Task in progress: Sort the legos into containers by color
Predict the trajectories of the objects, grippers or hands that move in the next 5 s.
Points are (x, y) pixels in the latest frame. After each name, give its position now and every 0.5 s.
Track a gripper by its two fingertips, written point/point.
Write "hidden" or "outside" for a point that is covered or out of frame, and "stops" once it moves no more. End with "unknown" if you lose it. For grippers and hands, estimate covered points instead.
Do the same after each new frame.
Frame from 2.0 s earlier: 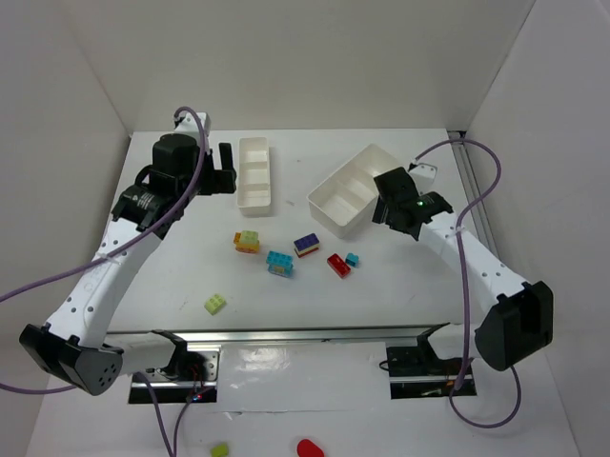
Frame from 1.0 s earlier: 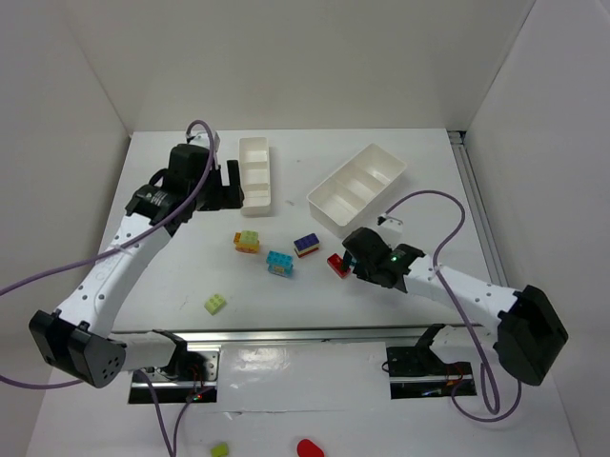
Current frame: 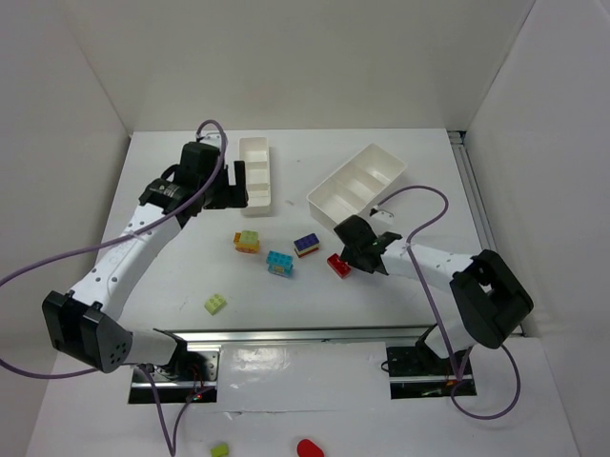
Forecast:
long teal brick: (279, 259) (279, 259) (279, 259) (279, 259) (279, 259) (279, 259) (279, 259) (279, 259) (279, 258) (300, 217) (304, 217)
small yellow brick: (279, 267) (279, 267) (279, 267) (279, 267) (279, 267) (279, 267) (279, 267) (279, 266) (278, 265) (294, 226) (298, 227)
rounded teal printed brick: (279, 270) (279, 270) (279, 270) (279, 270) (279, 270) (279, 270) (279, 270) (279, 270) (279, 270) (289, 232) (292, 235)
robot's left gripper: (212, 197)/(245, 196) (214, 194)/(246, 194) (215, 194)/(247, 194) (213, 193)/(245, 191) (219, 192)/(250, 191) (180, 189)/(210, 178) (180, 194)/(210, 182) (180, 194)/(209, 183) (186, 193)/(214, 182) (247, 198)/(259, 200) (284, 212)/(287, 220)
robot's right gripper: (349, 255)/(364, 262) (355, 247)/(366, 252) (369, 186)/(380, 190) (386, 164)/(396, 168) (376, 154)/(392, 162) (280, 225)/(304, 209) (278, 268)/(291, 247) (280, 269)/(289, 254) (282, 264)/(288, 255) (305, 218)/(310, 214) (307, 222)/(309, 220)

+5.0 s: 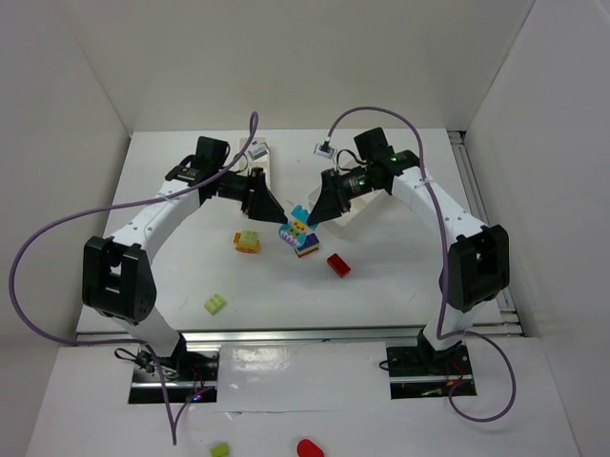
long teal brick: (304, 217) (303, 216) (307, 205) (336, 170) (356, 171) (375, 171) (381, 174) hidden hidden hidden hidden
small yellow brick: (298, 227) (297, 226) (296, 223) (287, 216) (278, 198) (269, 181) (271, 168) (274, 161) (273, 161) (275, 161) (283, 156)
rounded teal printed brick: (292, 235) (289, 235) (288, 234) (280, 227) (273, 208) (267, 190) (269, 177) (272, 173) (271, 175) (292, 176) (352, 171)
robot's left gripper: (284, 213)/(287, 220) (299, 224)/(299, 231) (300, 221)/(300, 225) (290, 215)/(290, 218) (277, 191)/(282, 191) (266, 177)/(273, 174) (271, 166)/(274, 163) (275, 155)/(277, 153) (275, 164)/(277, 162) (275, 161)/(276, 159) (283, 158)/(286, 156)
robot's right gripper: (307, 222)/(309, 220) (305, 220)/(307, 218) (305, 219)/(307, 217) (339, 168)/(346, 167) (363, 155)/(373, 158) (366, 152)/(390, 158) (323, 156)/(340, 160) (277, 184)/(286, 184) (271, 176)/(274, 177) (276, 200)/(280, 200) (348, 174)/(358, 177)

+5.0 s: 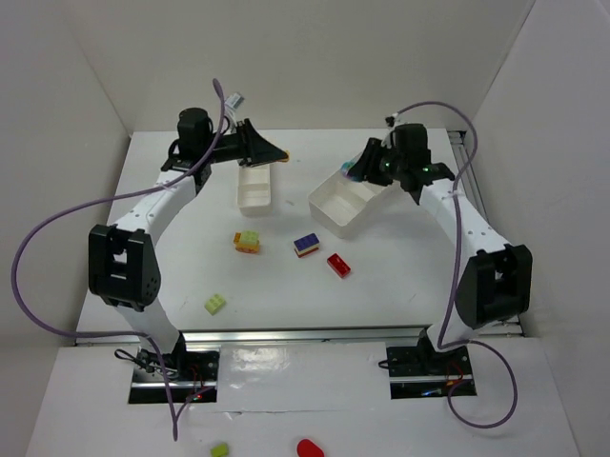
small yellow brick: (283, 156) (316, 178) (328, 191) (330, 197) (333, 201) (334, 203) (334, 203) hidden hidden (334, 203) (334, 203)
rounded teal printed brick: (352, 171) (373, 169) (379, 164) (376, 163) (373, 164) (372, 165) (372, 165) (372, 165) (372, 165) (372, 165) hidden
lime green brick: (249, 237) (249, 237) (249, 237) (249, 237) (249, 237) (249, 237) (249, 237) (255, 233) (266, 231) (274, 230) (279, 230)
long yellow brick: (246, 242) (246, 242) (246, 242) (246, 242) (246, 242) (246, 242) (246, 242) (252, 238) (263, 238) (269, 238) (274, 238)
rounded orange printed brick: (247, 248) (247, 248) (247, 248) (247, 248) (247, 248) (247, 248) (247, 248) (252, 246) (261, 247) (266, 247) (270, 248)
robot's left gripper: (283, 158)/(286, 156) (314, 181)/(320, 180) (330, 193)/(337, 193) (321, 191)/(343, 191) (271, 190)/(290, 191) (180, 222)/(202, 212) (169, 223)/(190, 210) (179, 218)/(198, 207) (211, 215)/(230, 207) (250, 226)/(265, 230) (264, 233)/(274, 239)
robot's right gripper: (349, 174)/(358, 177) (374, 161)/(385, 164) (374, 147)/(384, 150) (369, 146)/(390, 153) (361, 171)/(381, 175) (250, 236)/(267, 216) (250, 244)/(261, 226) (251, 241)/(257, 232) (273, 237)/(280, 232) (281, 230)/(286, 226) (288, 234)/(292, 231)

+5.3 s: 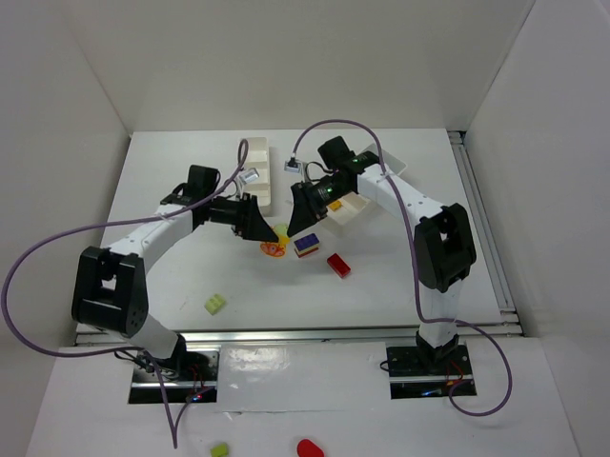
lime green brick: (282, 230) (284, 228) (285, 225) (285, 224) hidden (360, 187) (358, 190) (358, 190) (358, 190) hidden hidden
long yellow brick: (276, 238) (278, 236) (279, 233) (280, 226) (283, 212) (284, 199) (289, 175) (294, 165) (293, 169) (309, 173) (328, 178)
rounded orange printed brick: (273, 248) (274, 247) (274, 244) (276, 237) (279, 224) (281, 211) (288, 188) (293, 179) (290, 184) (316, 189) (350, 194)
robot's left gripper: (272, 235)/(278, 239) (278, 234)/(279, 236) (278, 234)/(279, 235) (280, 232)/(281, 234) (278, 217)/(282, 218) (281, 201)/(287, 201) (287, 177)/(292, 175) (293, 169)/(295, 166) (292, 175)/(294, 172) (294, 166)/(296, 163) (325, 185)/(331, 183)
robot's right gripper: (289, 234)/(292, 232) (288, 231)/(292, 229) (284, 228)/(287, 227) (317, 189)/(324, 188) (351, 168)/(362, 170) (349, 175)/(370, 178) (332, 175)/(355, 175) (293, 191)/(305, 188) (290, 184)/(293, 184) (302, 208)/(309, 209) (348, 194)/(358, 196)

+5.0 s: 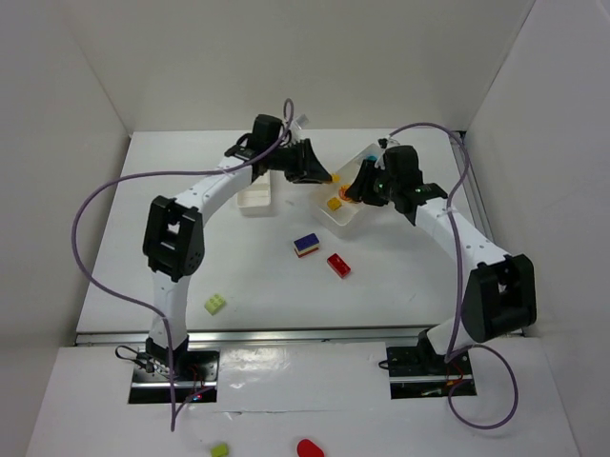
long yellow brick: (328, 177) (334, 195) (335, 211) stops
rounded orange printed brick: (350, 193) (349, 206) (345, 211) stops
lime green brick: (215, 304) (215, 304) (215, 304) (214, 303) (211, 303) (199, 299) (192, 294) hidden hidden hidden hidden
robot's left gripper: (322, 181)/(328, 179) (318, 188)/(335, 185) (257, 168)/(279, 163) (162, 186)/(185, 173) (159, 188)/(182, 175) (161, 189)/(184, 176) (163, 189)/(185, 176) (165, 189)/(187, 177) (169, 192)/(190, 179) (178, 189)/(198, 178) (216, 195)/(237, 188)
robot's right gripper: (347, 194)/(357, 196) (343, 195)/(362, 199) (287, 221)/(311, 212) (229, 310)/(242, 285) (220, 306)/(232, 280) (206, 302)/(216, 275) (195, 299)/(204, 272) (193, 298)/(201, 276) (190, 291)/(194, 281) (256, 239)/(265, 232) (348, 182)/(359, 183)

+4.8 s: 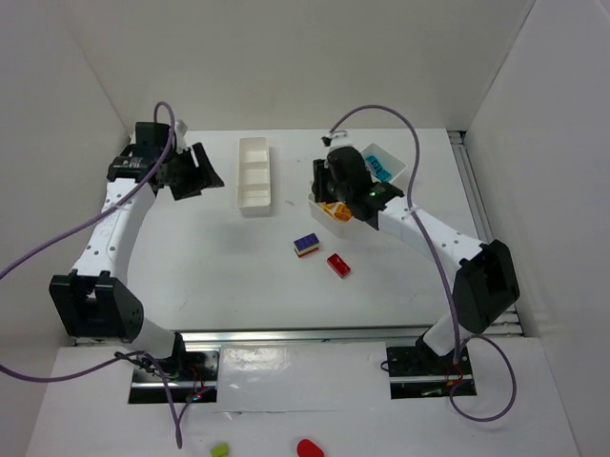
red brick: (338, 266) (338, 266) (338, 266) (338, 266) hidden hidden hidden (253, 199) stops
robot's left gripper: (201, 192)/(222, 183) (227, 195)/(249, 190) (244, 202)/(270, 201) (234, 199)/(260, 198) (227, 195)/(253, 193) (181, 197)/(205, 185) (175, 200)/(199, 187) (178, 201)/(202, 188) (193, 203)/(216, 192) stops
robot's right gripper: (315, 188)/(326, 186) (357, 177)/(368, 178) (354, 178)/(372, 180) (325, 262)/(352, 253) (337, 267)/(345, 264) (279, 205)/(289, 200) (247, 195)/(260, 188) (280, 213)/(298, 206) (302, 250)/(327, 234) (303, 256)/(321, 236) (296, 243)/(310, 228)

